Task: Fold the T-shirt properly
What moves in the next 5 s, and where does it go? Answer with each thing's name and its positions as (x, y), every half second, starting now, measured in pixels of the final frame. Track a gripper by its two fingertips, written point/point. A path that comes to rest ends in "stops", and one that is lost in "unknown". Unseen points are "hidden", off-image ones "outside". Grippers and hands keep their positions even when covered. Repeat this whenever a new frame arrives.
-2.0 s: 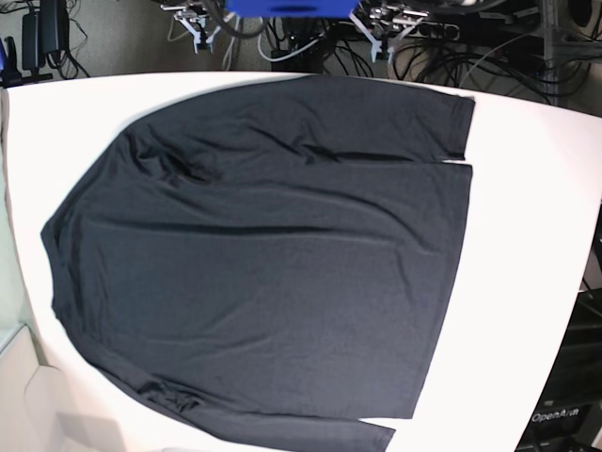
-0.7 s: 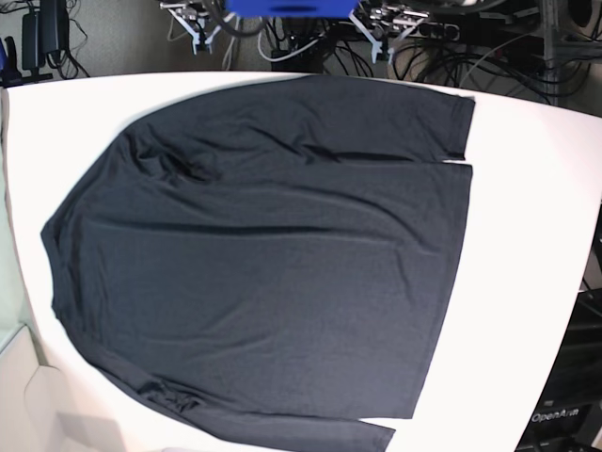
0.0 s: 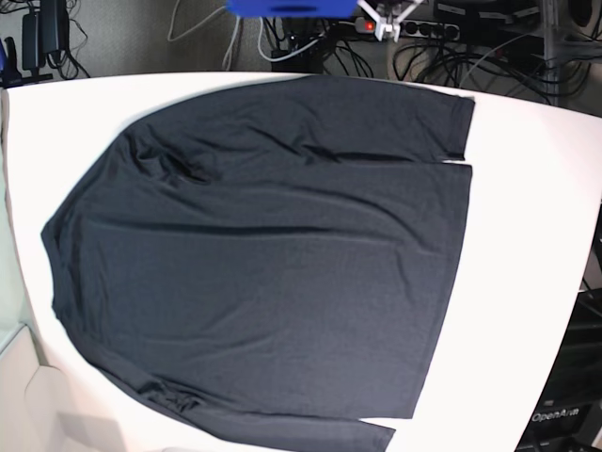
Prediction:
robot's left gripper: (368, 17)/(368, 17) outside outside outside (458, 93)/(458, 93) (477, 109)/(477, 109) (489, 113)/(465, 116) (485, 107)/(464, 111) (466, 112)/(454, 114) (463, 112)/(462, 113) (464, 112)/(462, 113)
robot's right gripper: outside outside outside (134, 17)/(132, 17) (156, 87)/(154, 87) (158, 102)/(156, 102) (159, 108)/(155, 109) (159, 108)/(155, 109) (159, 113)/(154, 114) (158, 118)/(154, 118) (164, 135)/(145, 136)

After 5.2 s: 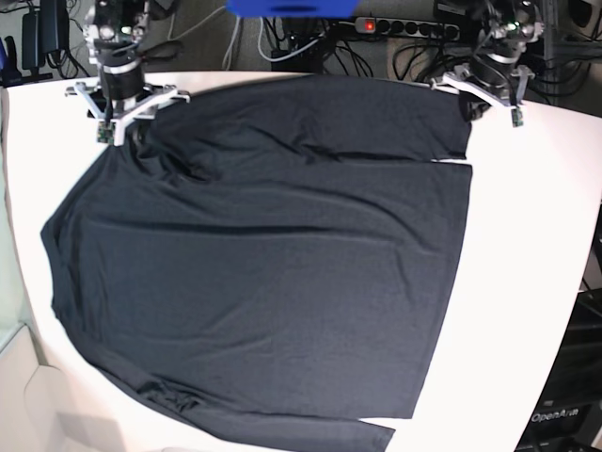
dark long-sleeved T-shirt: (268, 258) (268, 258) (268, 258) (268, 258) (266, 271) (264, 288) stops
robot's left gripper: (463, 113)/(462, 113) (463, 111)/(462, 111) (463, 111)/(462, 111) (463, 111)/(462, 111) (462, 123)/(461, 123) (489, 194)/(488, 194) (491, 225)/(490, 225) (496, 221)/(483, 223) (499, 212)/(473, 217) (494, 173)/(468, 178) (481, 164)/(459, 172)
robot's right gripper: (148, 143)/(129, 142) (146, 136)/(129, 131) (151, 137)/(134, 133) (142, 142)/(140, 142) (127, 170)/(125, 169) (121, 204)/(119, 203) (144, 247)/(142, 246) (145, 243)/(135, 241) (155, 225)/(135, 224) (137, 213)/(116, 212) (135, 213)/(115, 213)

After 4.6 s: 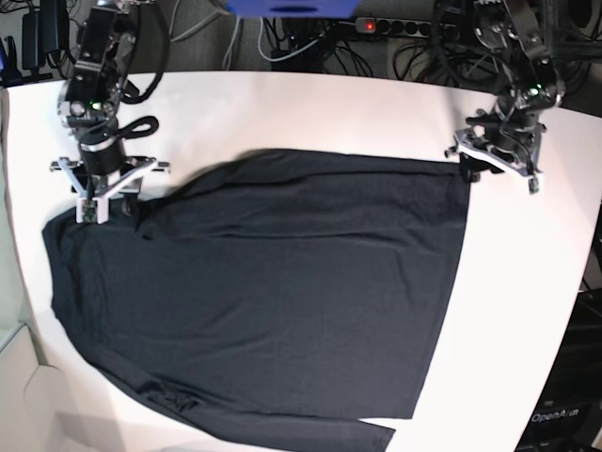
robot's left gripper: (489, 173)/(464, 179) (480, 169)/(458, 177) (451, 179)/(429, 185) (444, 174)/(441, 174) (465, 172)/(462, 173) (481, 186)/(479, 187) (482, 187)/(479, 188) (482, 186)/(479, 187) (489, 186)/(486, 187) (489, 186)/(486, 187) (494, 207)/(491, 208)
robot's right gripper: (137, 213)/(117, 212) (135, 213)/(115, 213) (136, 208)/(115, 208) (136, 204)/(116, 204) (128, 211)/(100, 209) (141, 196)/(110, 193) (143, 182)/(112, 179) (153, 183)/(123, 179) (161, 192)/(131, 186) (136, 197)/(129, 195) (119, 214)/(116, 213)

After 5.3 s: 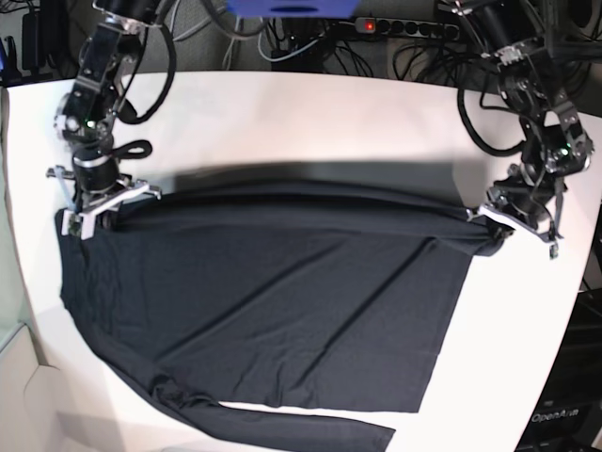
dark long-sleeved T-shirt: (268, 303) (265, 315) (264, 329) stops
robot's left gripper: (495, 230)/(492, 231) (493, 251)/(490, 252) (501, 302)/(498, 303) (479, 295)/(476, 296) (478, 307)/(475, 307) (482, 323)/(479, 323) (458, 339)/(455, 339) (465, 343)/(462, 343) (463, 346)/(460, 346) (473, 343)/(449, 343) (467, 328)/(437, 328)
robot's right gripper: (117, 226)/(115, 226) (121, 258)/(119, 258) (120, 270)/(117, 270) (125, 285)/(122, 285) (127, 281)/(124, 281) (125, 281)/(122, 281) (137, 283)/(135, 283) (123, 290)/(120, 290) (123, 296)/(120, 296) (123, 295)/(120, 295) (123, 290)/(106, 290)

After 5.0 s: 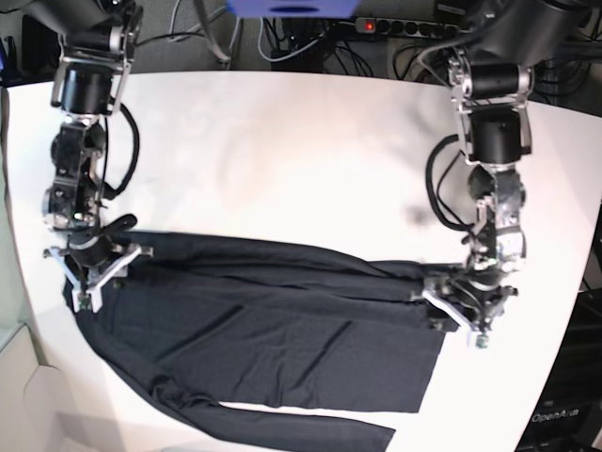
dark long-sleeved T-shirt: (262, 331) (262, 331) (262, 330) (263, 324) (270, 295) (277, 261) (284, 229) (282, 220) (284, 213) stops
robot's left gripper: (463, 325)/(434, 325) (452, 299)/(425, 300) (428, 291)/(428, 291) (444, 272)/(444, 272) (460, 238)/(460, 238) (469, 176)/(468, 176) (487, 148)/(487, 148) (485, 140)/(485, 140) (483, 135)/(483, 135) (504, 149)/(504, 149) (506, 157)/(505, 157)
robot's right gripper: (125, 288)/(107, 287) (129, 272)/(108, 272) (124, 256)/(118, 256) (118, 241)/(114, 241) (123, 203)/(119, 203) (132, 163)/(128, 163) (128, 137)/(125, 138) (127, 126)/(123, 126) (133, 117)/(129, 118) (138, 123)/(134, 123) (136, 131)/(115, 134)

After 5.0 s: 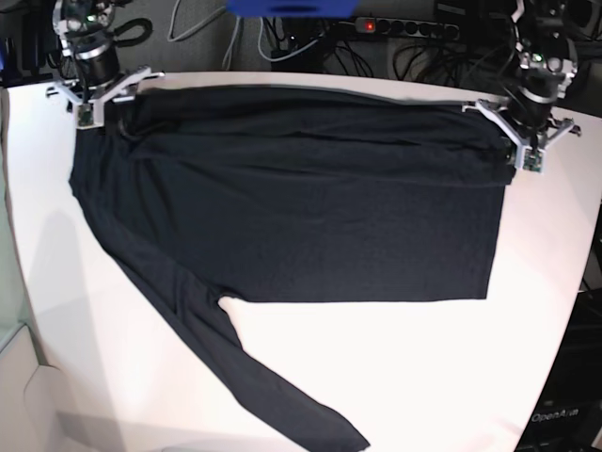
robot's left gripper: (506, 157)/(505, 157) (521, 208)/(504, 205) (529, 275)/(513, 275) (498, 291)/(483, 289) (492, 288)/(478, 286) (488, 289)/(474, 286) (490, 293)/(476, 291) (496, 287)/(481, 286) (488, 290)/(474, 289) (478, 288)/(478, 288) (484, 314)/(484, 314)
robot's right gripper: (136, 131)/(115, 134) (124, 187)/(95, 191) (126, 258)/(101, 264) (142, 295)/(119, 299) (150, 285)/(128, 289) (157, 284)/(150, 285) (156, 284)/(153, 284) (156, 283)/(153, 284) (156, 282)/(153, 283) (156, 282)/(153, 283) (154, 274)/(152, 275)

